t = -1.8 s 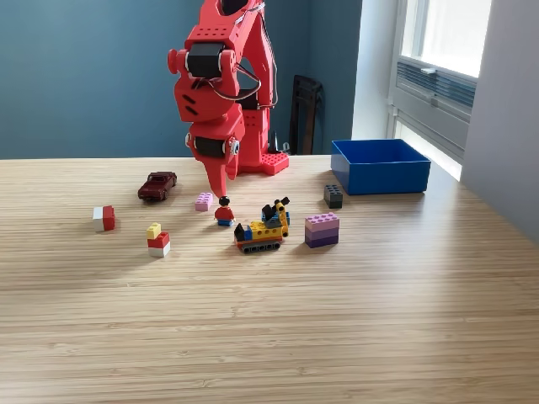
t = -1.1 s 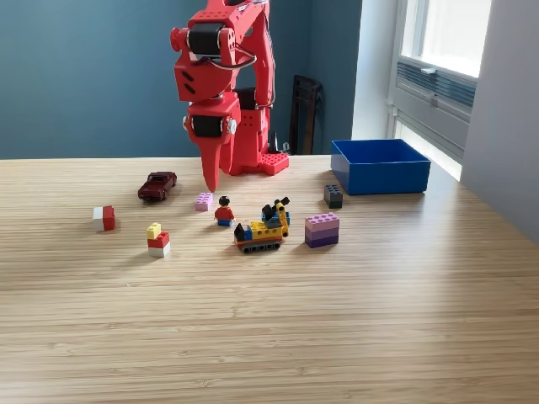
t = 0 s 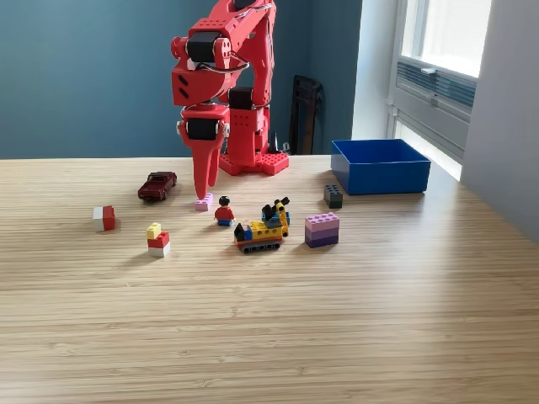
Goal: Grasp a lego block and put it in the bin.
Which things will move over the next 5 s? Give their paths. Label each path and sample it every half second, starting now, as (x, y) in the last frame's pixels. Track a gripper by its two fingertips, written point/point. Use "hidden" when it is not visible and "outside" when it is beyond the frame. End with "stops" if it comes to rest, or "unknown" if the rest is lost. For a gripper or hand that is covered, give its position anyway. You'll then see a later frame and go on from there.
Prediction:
light pink lego brick: (204, 201) (204, 201) (205, 201) (205, 200) (232, 153) (321, 170) (369, 139) (391, 124) (382, 130) hidden hidden
gripper: (211, 190)/(202, 200) (212, 196)/(200, 205) (207, 201)/(196, 209) (206, 201)/(198, 207) (230, 157)/(225, 159) (314, 170)/(321, 177) (369, 141)/(384, 146) (382, 126)/(400, 129) (374, 131)/(391, 135) (367, 134)/(389, 140) (367, 135)/(383, 140)

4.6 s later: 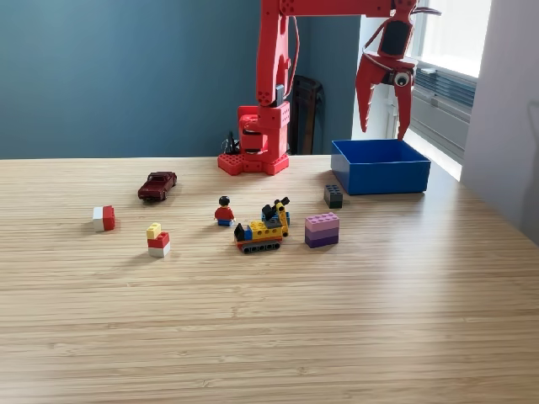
gripper: (367, 134)/(391, 141) (368, 135)/(379, 139) (341, 142)/(341, 142) (320, 145)/(320, 145) (320, 145)/(320, 145) (320, 145)/(320, 145) (306, 147)/(306, 147) (225, 152)/(225, 152) (146, 176)/(146, 176) (117, 185)/(90, 185) (113, 190)/(81, 190)

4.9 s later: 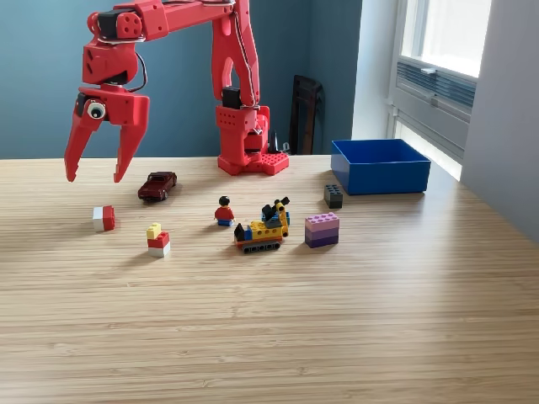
red and white lego block: (104, 218) (104, 218) (104, 218) (117, 214) (130, 210) (143, 206) (275, 157) (364, 132) (379, 125) (384, 153) (388, 162)
gripper: (113, 186)/(81, 185) (111, 206)/(79, 209) (112, 218)/(84, 222) (119, 219)/(106, 222) (117, 213)/(105, 217) (147, 207)/(137, 212) (273, 158)/(272, 161) (367, 132)/(376, 134) (372, 125)/(381, 126) (376, 147)/(386, 150) (382, 137)/(406, 143)

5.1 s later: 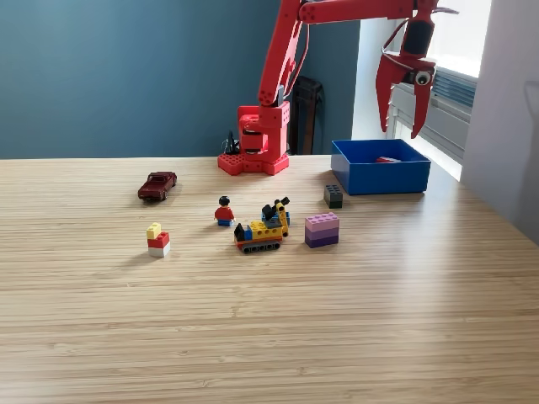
pink and purple lego stack: (322, 230) (322, 230) (322, 230) (322, 230) (322, 230) (322, 230) (322, 230) (322, 230) (322, 230) (318, 225) (334, 173)
gripper: (388, 134)/(405, 138) (371, 130)/(371, 130) (340, 141)/(340, 141) (339, 141)/(339, 141) (307, 152)/(307, 152) (290, 165)/(293, 169) (306, 176)/(323, 184) (311, 211)/(327, 226) (314, 234)/(325, 247) (313, 234)/(316, 239) (334, 185)/(338, 188)

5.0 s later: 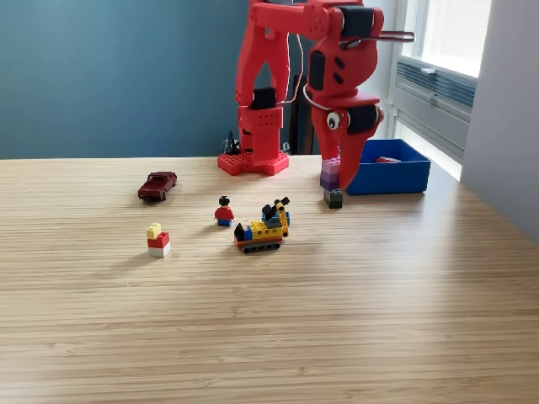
pink and purple lego stack: (334, 173) (373, 136) (385, 138) (391, 149) (396, 161) stops
gripper: (334, 185)/(338, 188) (370, 144)/(376, 145) (387, 131)/(393, 131) (386, 132)/(414, 134) (382, 138)/(392, 139) (341, 159)/(345, 160) (331, 173)/(333, 175) (331, 175)/(334, 177) (308, 180)/(310, 182) (245, 185)/(244, 188) (161, 187)/(150, 188)

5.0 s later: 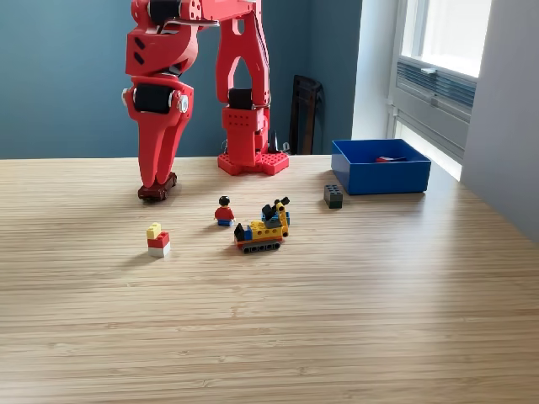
yellow, red and white lego stack: (157, 241) (157, 241) (157, 241) (157, 241) (161, 238) (171, 231) (198, 206) (290, 132) (371, 134) (389, 136) (386, 151)
gripper: (161, 187)/(150, 188) (159, 211)/(147, 217) (153, 226)/(138, 235) (158, 241)/(147, 250) (164, 246)/(157, 252) (165, 244)/(161, 248) (189, 214)/(185, 218) (289, 141)/(290, 142) (374, 141)/(380, 142) (383, 137)/(390, 139) (379, 139)/(401, 144)

